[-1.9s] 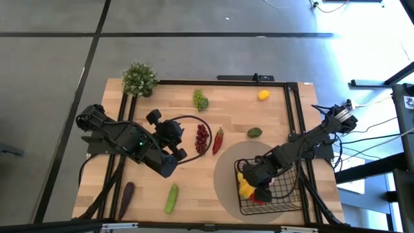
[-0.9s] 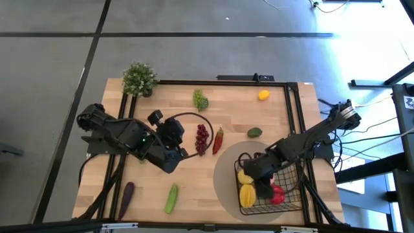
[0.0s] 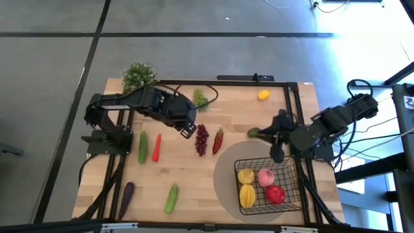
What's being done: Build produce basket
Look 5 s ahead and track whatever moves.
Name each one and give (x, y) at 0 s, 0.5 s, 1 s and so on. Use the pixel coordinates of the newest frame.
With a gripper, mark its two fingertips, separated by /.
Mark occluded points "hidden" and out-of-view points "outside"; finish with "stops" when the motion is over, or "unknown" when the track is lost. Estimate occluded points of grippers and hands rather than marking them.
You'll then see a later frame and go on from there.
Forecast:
robot's left gripper: (181, 120)/(184, 123) (172, 138)/(176, 140) (163, 144)/(167, 145) (184, 134)/(187, 136) (199, 123)/(202, 124) (199, 103)/(202, 104) (193, 91)/(195, 92) (194, 93)/(196, 95) (199, 96)/(200, 98) stops
robot's right gripper: (257, 136)/(258, 133) (261, 128)/(262, 125) (267, 123)/(268, 120) (268, 117)/(269, 114) (269, 113)/(270, 110) (269, 110)/(270, 107) (269, 106)/(271, 104) (269, 102)/(271, 100) (270, 100)/(272, 98) stops

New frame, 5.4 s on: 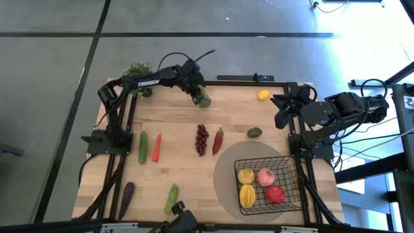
green grapes: (203, 98) (212, 109) (220, 121) (228, 137) (236, 154) (245, 169) (247, 173) (246, 173) (245, 174) (246, 176) (247, 177)
round yellow pear: (246, 176) (246, 176) (246, 176) (246, 176) (246, 176) (246, 176) hidden hidden hidden (252, 176) (256, 177)
robot's left gripper: (202, 93)/(202, 93) (207, 95)/(207, 95) (218, 115)/(218, 115) (226, 137)/(226, 137) (235, 151)/(235, 151) (244, 165)/(244, 165) (245, 170)/(245, 170) (245, 169)/(245, 169) (244, 168)/(244, 169) (245, 165)/(245, 167) (243, 150)/(243, 153)
robot's right gripper: (271, 99)/(273, 96) (272, 99)/(274, 96) (272, 99)/(274, 97) (275, 100)/(277, 97) (275, 103)/(277, 100) (274, 106)/(276, 103) (274, 106)/(276, 103) (274, 106)/(276, 103) (274, 106)/(276, 103) (274, 106)/(276, 103) (271, 113)/(272, 110)

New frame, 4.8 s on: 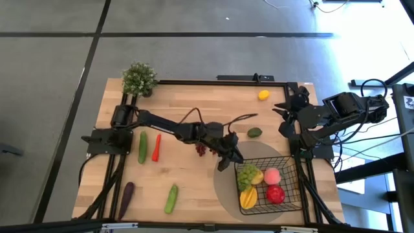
robot's left gripper: (244, 160)/(244, 162) (228, 133)/(229, 135) (193, 132)/(195, 133) (165, 138)/(167, 139) (161, 143)/(163, 144) (190, 137)/(191, 138) (208, 126)/(208, 128) (209, 124)/(209, 126) (208, 119)/(209, 121) stops
robot's right gripper: (273, 109)/(275, 106) (267, 119)/(268, 116) (266, 126)/(266, 123) (266, 127)/(265, 123) (268, 131)/(267, 128) (268, 125)/(269, 121) (269, 117)/(271, 114) (268, 119)/(270, 116) (266, 121)/(267, 118) (261, 123)/(263, 121) (259, 127)/(262, 121)

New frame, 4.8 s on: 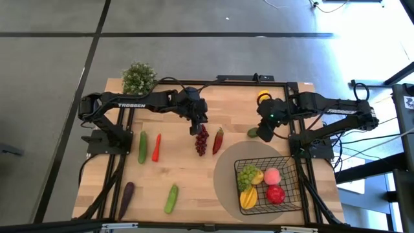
robot's right gripper: (259, 125)/(261, 121) (258, 130)/(263, 122) (257, 130)/(259, 121) (254, 132)/(255, 124) (255, 134)/(255, 126) (262, 138)/(263, 130) (254, 137)/(254, 129) (255, 136)/(256, 127) (254, 134)/(255, 126) stops

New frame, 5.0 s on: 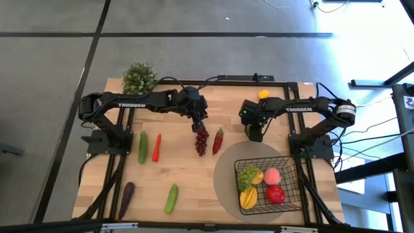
dark green avocado: (253, 131) (248, 131) (243, 128) (245, 131) hidden (273, 187) (268, 193) (266, 193) stops
robot's left gripper: (208, 114)/(208, 116) (208, 114)/(208, 116) (204, 114)/(205, 116) (201, 113)/(202, 115) (202, 114)/(202, 116) (202, 117)/(202, 119) (202, 126)/(201, 129) (202, 124)/(202, 127) (202, 123)/(202, 126) (202, 123)/(202, 126) (202, 118)/(201, 120)
robot's right gripper: (252, 132)/(252, 128) (248, 133)/(248, 130) (242, 127)/(243, 124) (250, 135)/(251, 132) (267, 166)/(268, 163) (270, 187)/(274, 185) (260, 192)/(263, 190) (260, 191)/(264, 190) (260, 194)/(268, 191) (256, 186)/(264, 183) (262, 154)/(271, 151)

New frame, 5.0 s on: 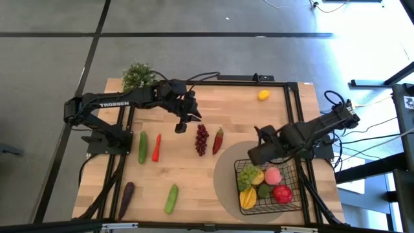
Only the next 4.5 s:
robot's left gripper: (202, 118)/(201, 120) (202, 117)/(201, 119) (201, 112)/(201, 114) (199, 105)/(200, 107) (199, 104)/(200, 106) (199, 103)/(200, 106) (197, 98)/(198, 100) stops
robot's right gripper: (262, 154)/(271, 151) (257, 132)/(264, 127) (265, 113)/(269, 106) (265, 105)/(266, 97) (263, 103)/(264, 96) (266, 100)/(267, 93) stops

